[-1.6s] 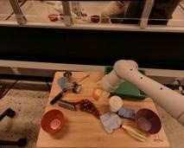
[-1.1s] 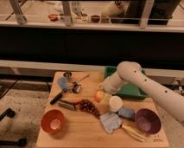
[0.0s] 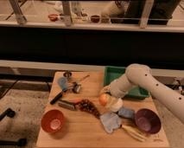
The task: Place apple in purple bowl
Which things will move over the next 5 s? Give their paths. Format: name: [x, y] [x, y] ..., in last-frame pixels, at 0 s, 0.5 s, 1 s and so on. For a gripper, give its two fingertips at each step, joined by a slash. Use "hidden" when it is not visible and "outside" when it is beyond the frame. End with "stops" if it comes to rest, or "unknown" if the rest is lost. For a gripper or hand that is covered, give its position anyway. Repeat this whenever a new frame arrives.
red-yellow apple: [105, 100] [107, 100] [111, 102] [113, 103] [116, 105] [118, 106] [120, 106] [123, 107] [126, 107] [129, 107] [131, 107]
robot's right gripper: [104, 99]/[103, 98] [106, 100]/[106, 98] [110, 101]/[110, 100] [112, 102]/[112, 101] [115, 104]/[114, 102] [117, 105]/[117, 103] [119, 105]/[119, 104] [122, 106]/[122, 104] [126, 105]/[126, 104] [128, 105]/[128, 104] [130, 105]/[130, 104]

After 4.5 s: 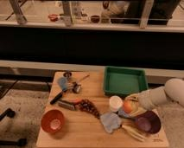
red-yellow apple: [129, 107] [131, 107] [133, 107] [136, 108] [138, 108] [140, 109] [142, 110] [143, 110] [144, 111] [145, 112] [145, 113]
robot's right gripper: [128, 105]/[128, 104] [130, 105]/[130, 104] [133, 106]/[133, 104] [135, 106]/[135, 105] [137, 107]/[137, 106] [139, 107]/[138, 106] [141, 108]/[141, 107] [142, 109]/[142, 107] [143, 110]/[143, 108] [144, 111]/[143, 109] [144, 111]/[144, 110]

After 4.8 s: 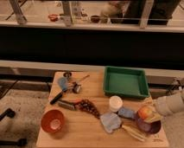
red-yellow apple: [145, 113] [145, 113] [145, 113] [146, 114] [146, 115] [145, 116] [144, 116] [144, 117] [145, 117] stops
robot's right gripper: [144, 111]/[144, 110] [144, 111]/[144, 110] [145, 112]/[145, 110] [146, 112]/[146, 111] [146, 113]/[146, 112] [145, 114]/[144, 113] [143, 115]/[143, 113] [143, 115]/[143, 114] [144, 115]/[144, 114] [145, 116]/[145, 114] [145, 117]/[145, 115]

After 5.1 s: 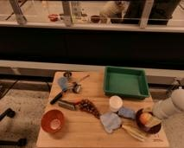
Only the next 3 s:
robot's right gripper: [145, 117]/[145, 115] [145, 118]/[144, 115] [146, 124]/[143, 109] [147, 126]/[143, 106] [147, 126]/[143, 106] [147, 126]/[143, 105] [147, 123]/[144, 107]

